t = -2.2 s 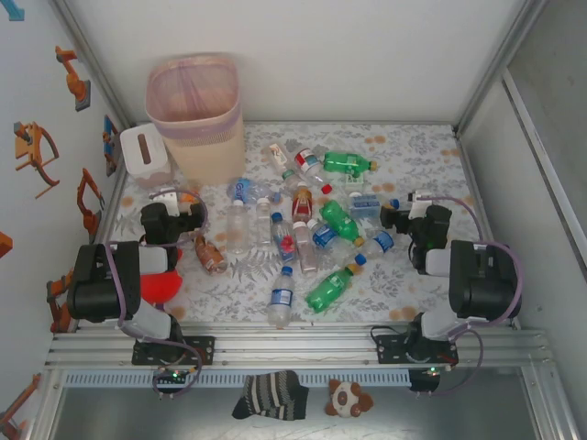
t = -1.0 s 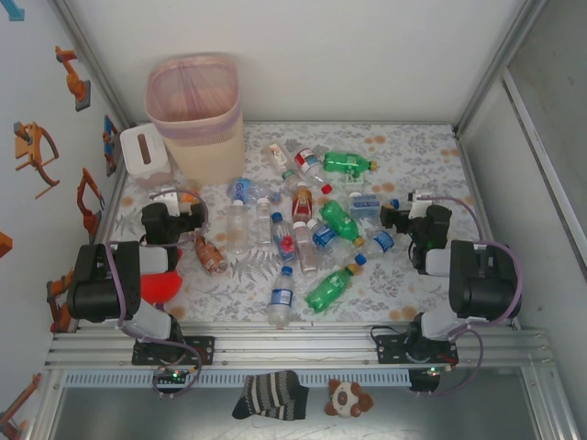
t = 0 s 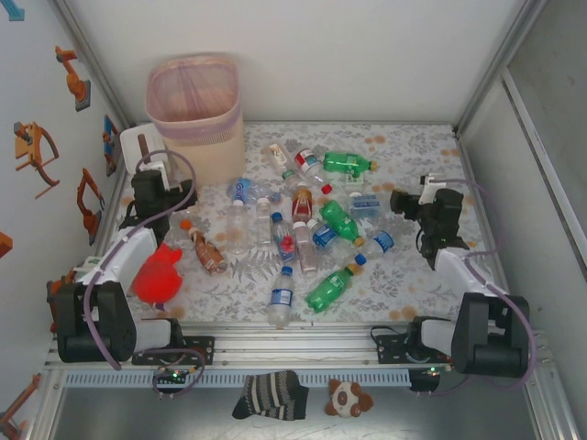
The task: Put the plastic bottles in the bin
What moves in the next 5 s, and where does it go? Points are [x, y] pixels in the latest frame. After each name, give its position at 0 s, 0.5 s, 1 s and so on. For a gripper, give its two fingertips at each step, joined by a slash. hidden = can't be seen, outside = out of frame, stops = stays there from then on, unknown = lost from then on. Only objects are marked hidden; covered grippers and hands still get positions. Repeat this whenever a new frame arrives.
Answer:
clear bottle with orange cap: [186, 203] [186, 203] [186, 203] [187, 203] [185, 198] [174, 177] [169, 141] [179, 99] [191, 78] [208, 89] [208, 98]
robot's left gripper: [151, 192]/[182, 183] [161, 202]/[190, 195] [173, 203]/[196, 199] [178, 205]/[196, 202] [176, 200]/[193, 198] [163, 186]/[181, 183] [144, 135]/[164, 132] [150, 87]/[169, 84] [184, 69]/[202, 67] [195, 96]/[211, 96] [196, 119]/[213, 118]
robot's right gripper: [399, 190]/[427, 193] [397, 192]/[420, 198] [394, 195]/[414, 200] [394, 195]/[415, 199] [394, 194]/[415, 197] [394, 191]/[414, 195] [394, 181]/[414, 184] stops

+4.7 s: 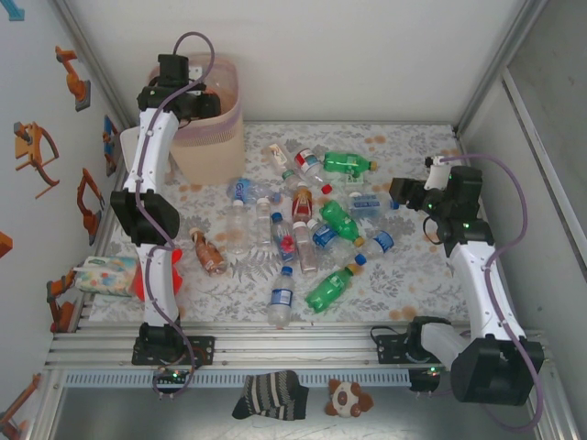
clear bottle with orange cap: [208, 93] [207, 100] [206, 107] [208, 115] [213, 120] hidden hidden hidden hidden hidden hidden
beige bin with pink liner: [197, 119] [200, 126] [202, 133] stops
clear bottle with white cap: [238, 228] [239, 233] [241, 237] stops
robot's left gripper: [196, 106]/[213, 106] [195, 124]/[212, 123] [197, 133]/[214, 132] [206, 125]/[222, 124] [214, 136]/[229, 136] [215, 138]/[231, 137] [210, 127]/[229, 127] [204, 116]/[226, 115] [181, 98]/[207, 97] [153, 149]/[189, 140] [146, 190]/[179, 175]

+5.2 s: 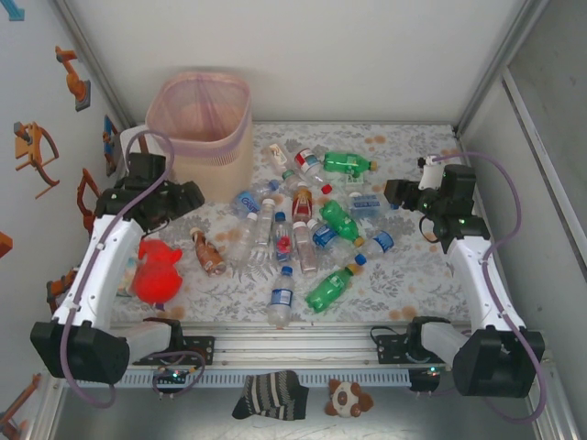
brown coffee bottle: [208, 254] [208, 254] [208, 254] [208, 254] [205, 247] [202, 207] [199, 172] [196, 139] [194, 106] [202, 109] [205, 118]
robot's left gripper: [160, 211]/[190, 196] [183, 251]/[206, 236] [194, 256]/[215, 242] [199, 260]/[215, 250] [195, 253]/[211, 243] [190, 211]/[207, 204] [183, 176]/[202, 172] [180, 140]/[200, 138] [180, 101]/[199, 101] [193, 109]/[210, 111] [193, 125]/[209, 127]

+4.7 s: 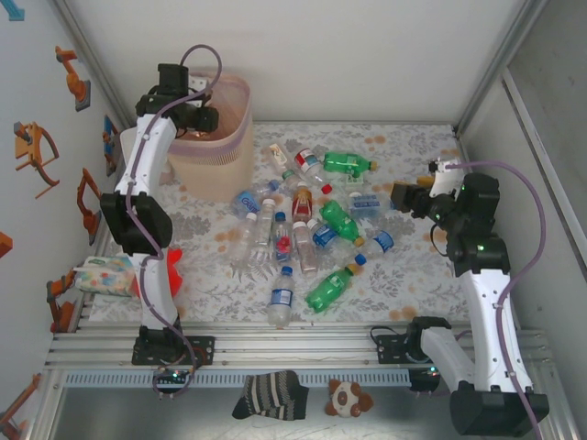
robot's left gripper: [193, 116]/[210, 118] [196, 133]/[211, 135] [194, 139]/[216, 143] [196, 140]/[220, 144] [197, 132]/[221, 135] [191, 125]/[216, 127] [184, 137]/[211, 139] [181, 140]/[209, 140] [174, 136]/[204, 136] [178, 138]/[206, 137] [185, 133]/[210, 132]
robot's right gripper: [395, 183]/[416, 181] [395, 182]/[417, 180] [395, 183]/[417, 181] [395, 185]/[417, 183] [389, 183]/[410, 181] [371, 165]/[389, 156] [350, 172]/[361, 154] [342, 172]/[351, 151] [340, 179]/[347, 160] [341, 178]/[346, 164] [340, 173]/[346, 158]

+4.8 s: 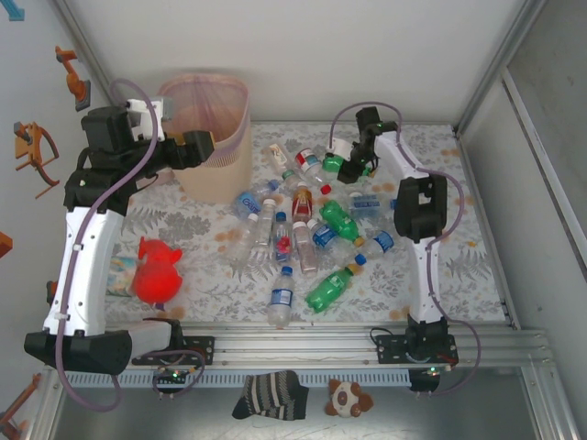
green bottle with yellow cap: [348, 167] [346, 154] [344, 144] [340, 146] [336, 148] [332, 150] [328, 151] [328, 150] [301, 135] [250, 101] [212, 94]
robot's left gripper: [180, 135]/[207, 134] [199, 127]/[222, 127] [240, 120]/[260, 120] [275, 119]/[294, 116] [304, 127]/[327, 125] [312, 132]/[335, 128] [318, 134]/[335, 131] [318, 134]/[335, 131] [294, 120]/[310, 117] [231, 77]/[254, 80] [168, 62]/[194, 64]
robot's right gripper: [340, 178]/[345, 163] [337, 162]/[344, 147] [331, 153]/[342, 141] [323, 151]/[337, 140] [321, 151]/[336, 141] [311, 155]/[326, 144] [310, 156]/[325, 145] [310, 156]/[325, 145] [323, 167]/[345, 152] [332, 171]/[355, 155] [332, 173]/[355, 157]

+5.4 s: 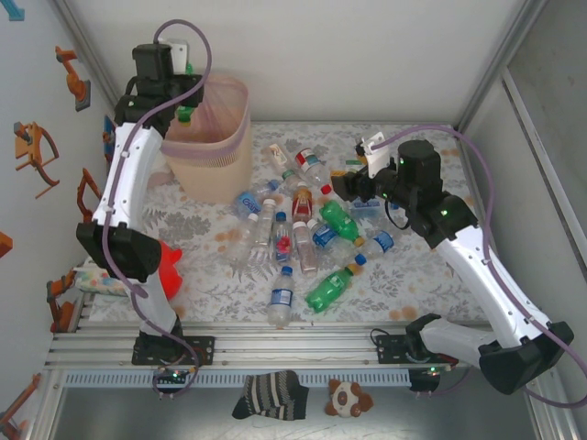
robot's left gripper: [166, 77]/[190, 79] [178, 108]/[199, 110] [186, 137]/[204, 139] [190, 147]/[213, 149] [189, 138]/[214, 138] [185, 108]/[211, 107] [183, 125]/[208, 119] [193, 125]/[215, 117] [204, 127]/[225, 120] [200, 127]/[221, 121] [210, 137]/[230, 132]
robot's right gripper: [333, 172]/[356, 157] [333, 172]/[357, 157] [334, 172]/[357, 157] [334, 172]/[357, 157] [336, 170]/[360, 155] [340, 172]/[365, 161] [347, 191]/[372, 186] [355, 214]/[380, 215] [371, 223]/[392, 232] [384, 224]/[403, 238] [378, 230]/[398, 247]

